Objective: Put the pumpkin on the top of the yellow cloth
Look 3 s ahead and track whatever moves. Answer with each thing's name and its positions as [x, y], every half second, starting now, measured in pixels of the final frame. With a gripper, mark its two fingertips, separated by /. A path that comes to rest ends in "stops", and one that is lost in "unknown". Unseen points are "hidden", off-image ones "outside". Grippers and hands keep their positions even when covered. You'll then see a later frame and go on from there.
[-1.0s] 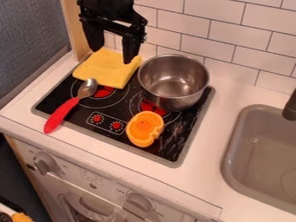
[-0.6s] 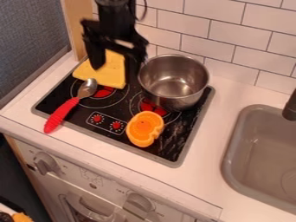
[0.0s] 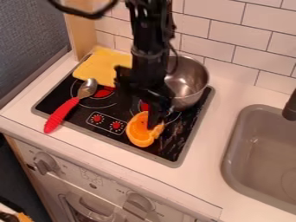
orange toy pumpkin half: [145, 129] [139, 131] [136, 126] [123, 60] [106, 43] [94, 48] [92, 61]
black robot gripper: [122, 114]/[151, 128] [121, 126]/[149, 138] [129, 123]/[146, 133] [113, 58]/[134, 68] [95, 42]/[116, 49] [83, 45]/[105, 51] [78, 53]/[105, 57]

